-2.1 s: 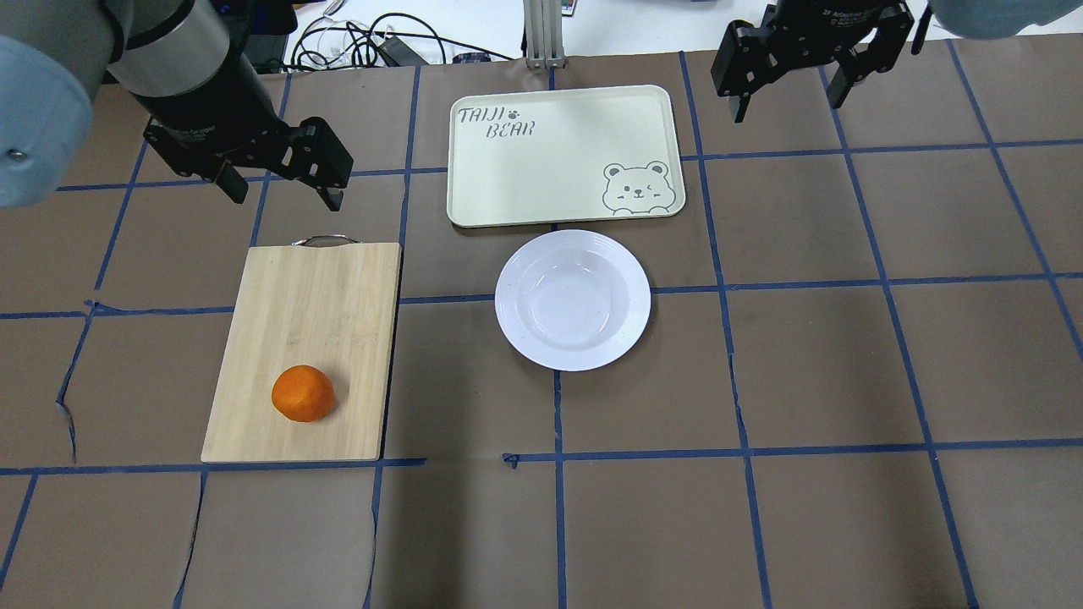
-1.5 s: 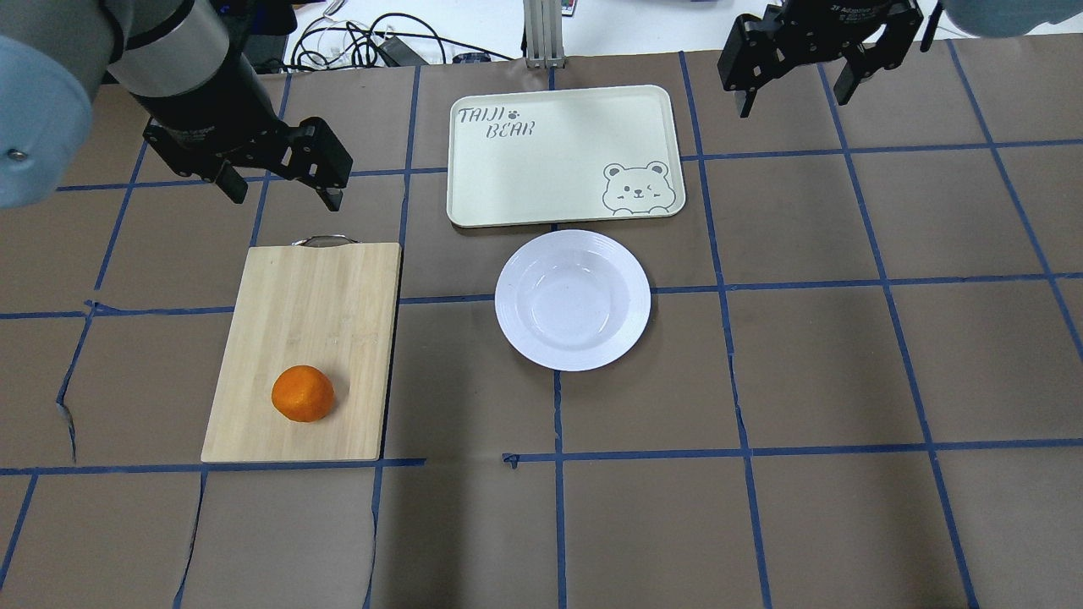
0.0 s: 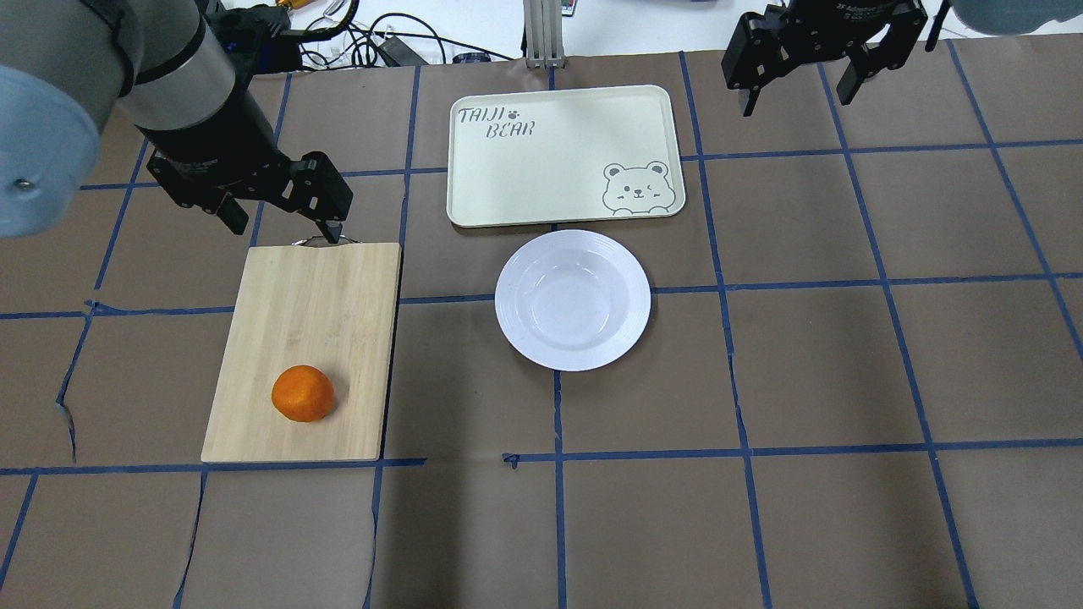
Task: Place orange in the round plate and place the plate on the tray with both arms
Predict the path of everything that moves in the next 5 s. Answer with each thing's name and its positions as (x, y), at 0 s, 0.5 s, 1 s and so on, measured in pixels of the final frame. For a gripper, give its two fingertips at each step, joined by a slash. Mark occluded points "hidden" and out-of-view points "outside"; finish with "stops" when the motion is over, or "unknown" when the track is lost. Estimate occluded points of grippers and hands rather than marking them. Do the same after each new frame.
orange: (303, 392) (303, 392) (303, 392) (303, 392) (305, 385) (321, 325) (423, 270) (519, 278) (567, 286) (574, 290) (577, 293)
robot's left gripper: (247, 227)/(333, 233) (226, 276)/(307, 278) (264, 348)/(332, 346) (277, 382)/(340, 386) (287, 382)/(336, 386) (300, 326)/(348, 321) (396, 266)/(443, 254) (506, 268)/(550, 256) (553, 292)/(596, 282) (537, 275)/(597, 264) (447, 228)/(512, 222)
robot's right gripper: (747, 109)/(837, 100) (747, 110)/(837, 100) (747, 109)/(837, 100) (748, 109)/(837, 100) (748, 109)/(838, 100) (748, 109)/(838, 99) (749, 109)/(839, 99) (749, 109)/(839, 99) (749, 109)/(839, 100) (732, 108)/(820, 102) (709, 131)/(785, 137)

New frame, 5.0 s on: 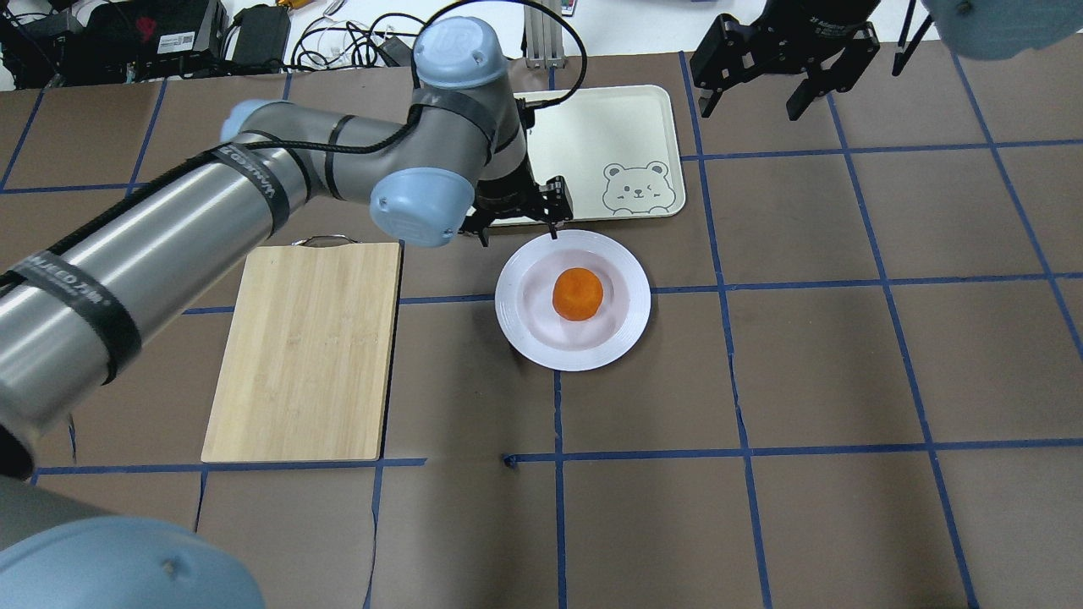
orange: (577, 293) (574, 291) (574, 291) (574, 291) (574, 291) (571, 290) (569, 290) (567, 284) (567, 271) (557, 255) (555, 238)
white round plate: (572, 299) (572, 299) (572, 299) (572, 299) (572, 299) (572, 299) (572, 298) (572, 293) (573, 278) (578, 261) (585, 241)
robot's left gripper: (454, 229)/(518, 223) (337, 203)/(408, 202) (289, 184)/(369, 182) (271, 192)/(357, 191) (269, 209)/(355, 209) stops
robot's right gripper: (709, 128)/(786, 134) (662, 230)/(722, 243) (616, 298)/(668, 315) (600, 310)/(650, 327) (599, 313)/(644, 328) (604, 314)/(634, 323) (614, 315)/(625, 319) (617, 297)/(620, 298) (616, 278)/(619, 279) (615, 259)/(617, 260) (617, 232)/(620, 234)

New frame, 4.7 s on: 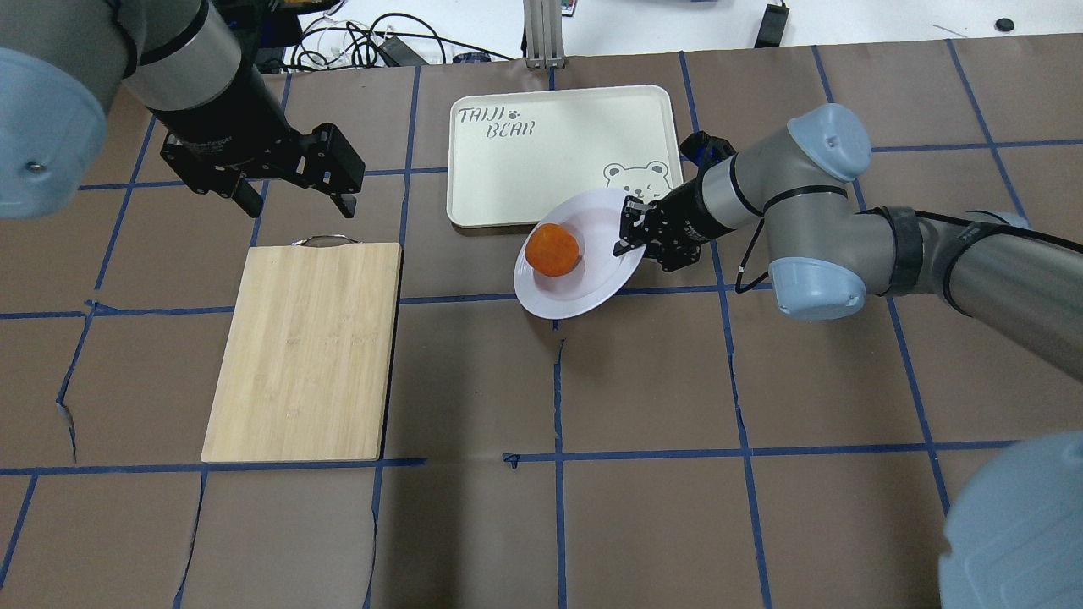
orange: (552, 249) (557, 230) (550, 193) (543, 145) (551, 146) (552, 149) (550, 149) stops
white round plate: (580, 254) (588, 233) (582, 197) (576, 144) (581, 138) (581, 142) (574, 146) (566, 151) stops
robot's right gripper: (617, 246)/(620, 247) (621, 223)/(623, 225) (620, 199)/(622, 201) (611, 128)/(613, 130) (606, 124)/(606, 124) (608, 130)/(608, 130) (615, 122)/(639, 141) (655, 89)/(701, 113) (711, 115)/(785, 127) (746, 158)/(838, 158) (746, 154)/(839, 153)

